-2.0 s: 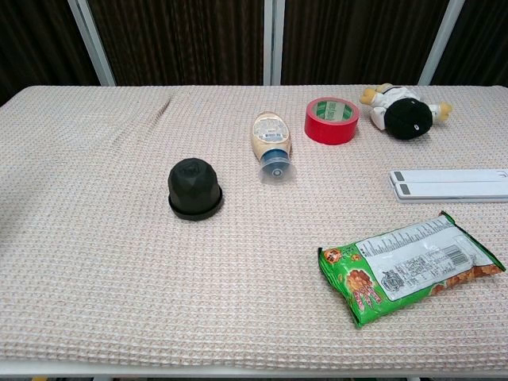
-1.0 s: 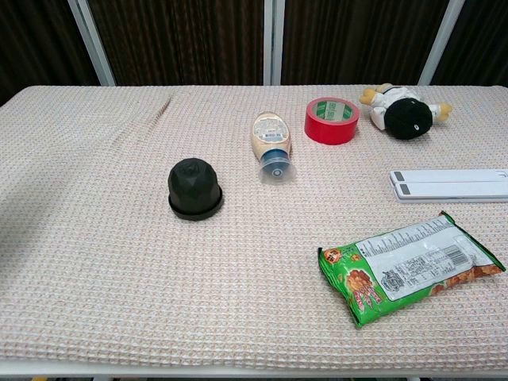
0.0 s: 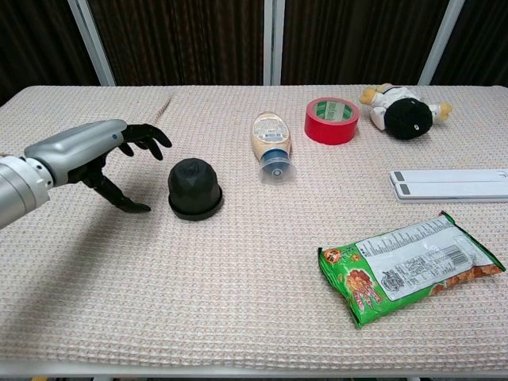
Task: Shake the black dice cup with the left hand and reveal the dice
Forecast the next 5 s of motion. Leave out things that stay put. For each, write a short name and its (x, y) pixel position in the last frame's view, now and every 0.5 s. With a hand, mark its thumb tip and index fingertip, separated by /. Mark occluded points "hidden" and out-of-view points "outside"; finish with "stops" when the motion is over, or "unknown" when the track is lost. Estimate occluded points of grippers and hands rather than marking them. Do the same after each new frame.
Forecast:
black dice cup: (194, 186) (194, 186) (194, 186) (194, 186) (194, 186) (194, 186) (193, 183) (179, 138) hidden (164, 100) hidden
black dice cup base tray: (195, 198) (195, 198) (195, 198) (195, 198) (195, 198) (195, 198) (195, 196) (183, 152) hidden (167, 114) hidden
left robot hand: (150, 210)/(171, 146) (173, 217)/(194, 152) (184, 221)/(205, 156) (190, 225)/(211, 161) (194, 225)/(213, 162) (196, 225)/(215, 161) (197, 217)/(212, 164) (185, 175)/(197, 120) outside (167, 137)/(181, 81) outside

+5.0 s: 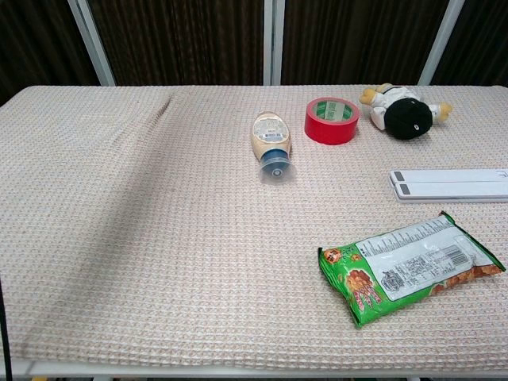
black dice cup: hidden (177, 83) (179, 124) (197, 107) (119, 55) (143, 63) (169, 95) (182, 87) (131, 62) (184, 89) (152, 108)
black dice cup base tray: hidden (180, 98) (183, 140) (203, 126) (122, 71) (146, 79) (174, 111) (187, 104) (135, 79) (189, 107) (158, 123)
left robot hand: outside (175, 120)/(195, 62) (174, 163)/(203, 104) (192, 155)/(230, 93) (122, 91)/(134, 36) (145, 100)/(160, 40) (169, 137)/(190, 70) (183, 129)/(200, 63) (136, 100)/(146, 41) (186, 134)/(206, 66) (157, 149)/(170, 85)

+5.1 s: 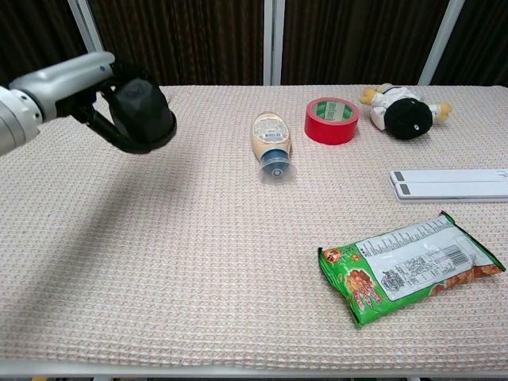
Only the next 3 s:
black dice cup: (141, 112) (158, 160) (169, 184) (171, 188) (170, 184) (154, 149) (135, 151)
black dice cup base tray: (148, 126) (163, 174) (172, 196) (175, 201) (176, 206) stops
left robot hand: (147, 151)/(158, 89) (163, 197)/(178, 140) (173, 217)/(192, 161) (175, 221)/(199, 152) (173, 206)/(196, 139) (161, 167)/(177, 103) (130, 160)/(148, 95)

